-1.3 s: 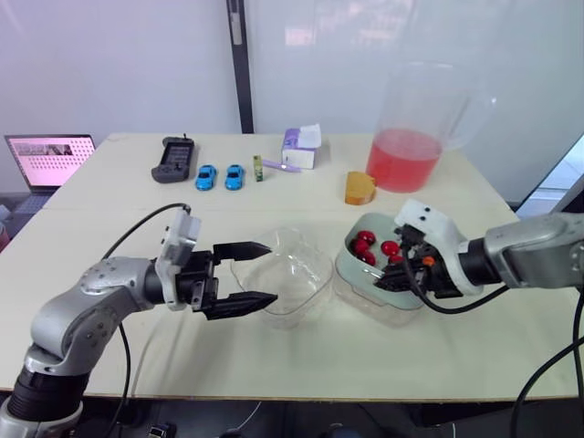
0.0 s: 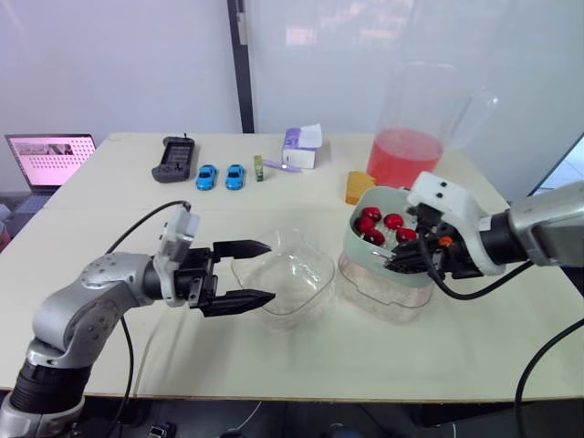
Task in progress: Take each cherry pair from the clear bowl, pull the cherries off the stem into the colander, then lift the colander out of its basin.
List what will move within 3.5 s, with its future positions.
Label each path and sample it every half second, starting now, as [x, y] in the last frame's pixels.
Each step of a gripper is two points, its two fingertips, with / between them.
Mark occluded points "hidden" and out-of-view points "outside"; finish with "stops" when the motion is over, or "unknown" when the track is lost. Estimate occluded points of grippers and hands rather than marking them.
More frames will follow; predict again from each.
pale green colander with cherries: [393, 237] [376, 213] [344, 192] [312, 188] [313, 201] [315, 214] stops
left gripper: [272, 249]/[276, 295] [254, 235]/[262, 275] [235, 222]/[247, 256] [218, 216]/[233, 246] [211, 218]/[228, 246] [203, 221]/[224, 246] [139, 241]/[164, 257] [70, 292]/[100, 294]
right gripper: [391, 252]/[384, 266] [373, 227]/[366, 240] [341, 206]/[334, 219] [311, 196]/[305, 210] [317, 193]/[309, 213] [323, 190]/[313, 215] [399, 196]/[388, 225] [498, 257]/[473, 278]

